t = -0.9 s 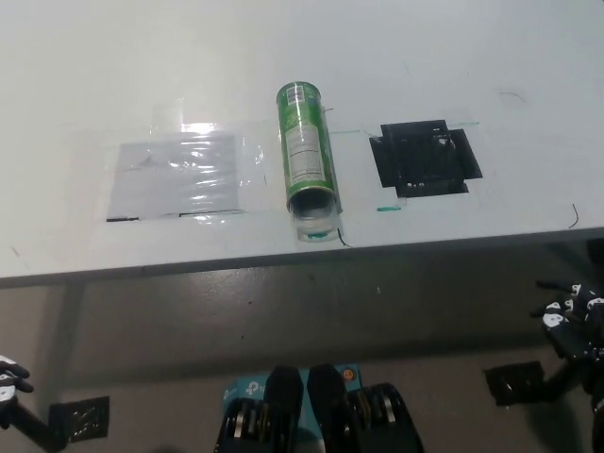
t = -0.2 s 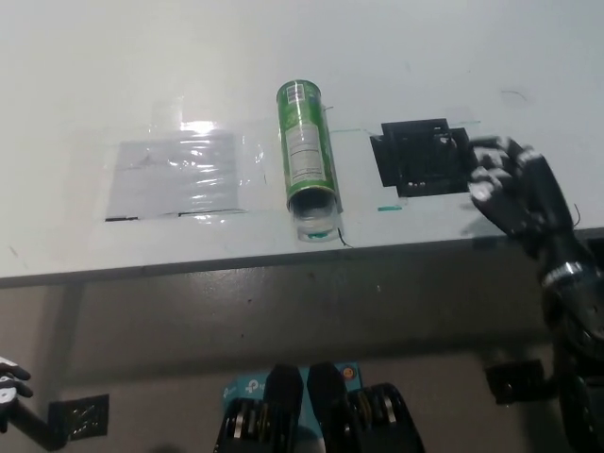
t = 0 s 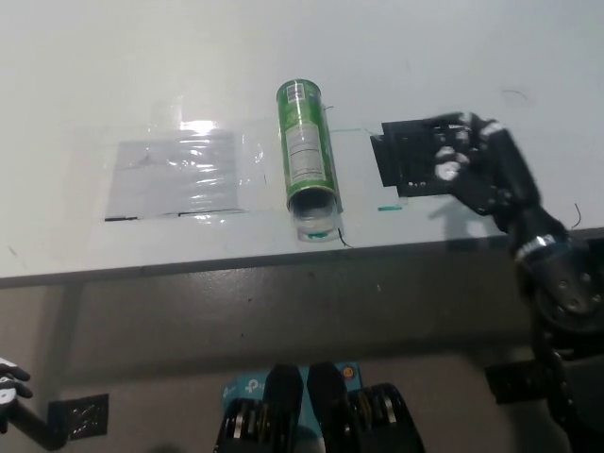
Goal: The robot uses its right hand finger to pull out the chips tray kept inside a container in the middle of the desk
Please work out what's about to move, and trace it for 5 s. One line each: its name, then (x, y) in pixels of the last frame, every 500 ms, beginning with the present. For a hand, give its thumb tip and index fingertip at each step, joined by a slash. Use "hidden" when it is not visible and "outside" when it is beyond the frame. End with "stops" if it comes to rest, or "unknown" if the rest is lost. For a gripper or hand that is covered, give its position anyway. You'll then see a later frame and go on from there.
clear plastic chips tray: (309, 174) (309, 174) (309, 174) (309, 174) (309, 174) (309, 174) (309, 175) (309, 188) (314, 213) (316, 224) (317, 229)
left robot hand: (21, 384)/(30, 377) (20, 383)/(30, 376) (9, 369)/(25, 363) (7, 365)/(22, 359) (6, 359)/(21, 353) (8, 353)/(22, 347) stops
right robot hand: (442, 150)/(422, 123) (366, 150)/(340, 127) (331, 179)/(305, 153) (335, 193)/(306, 174) (335, 206)/(305, 188) (333, 221)/(309, 204) (335, 236)/(308, 221) (329, 253)/(299, 233) (341, 289)/(310, 268) (344, 303)/(313, 283) (342, 312)/(313, 286)

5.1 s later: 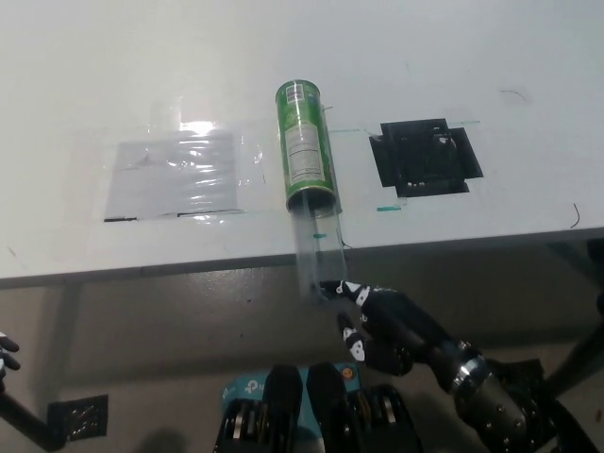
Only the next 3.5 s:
left robot hand: (4, 353)/(19, 349) (4, 360)/(19, 355) (5, 365)/(20, 360) (8, 368)/(23, 363) (9, 370)/(25, 365) (11, 366)/(26, 361) (15, 365)/(29, 360) (21, 365)/(33, 359)
right robot hand: (342, 314)/(313, 287) (364, 287)/(339, 236) (449, 274)/(430, 204) (528, 301)/(510, 270) (545, 301)/(530, 279) (545, 301)/(533, 277) (549, 300)/(535, 277) (554, 298)/(541, 277)

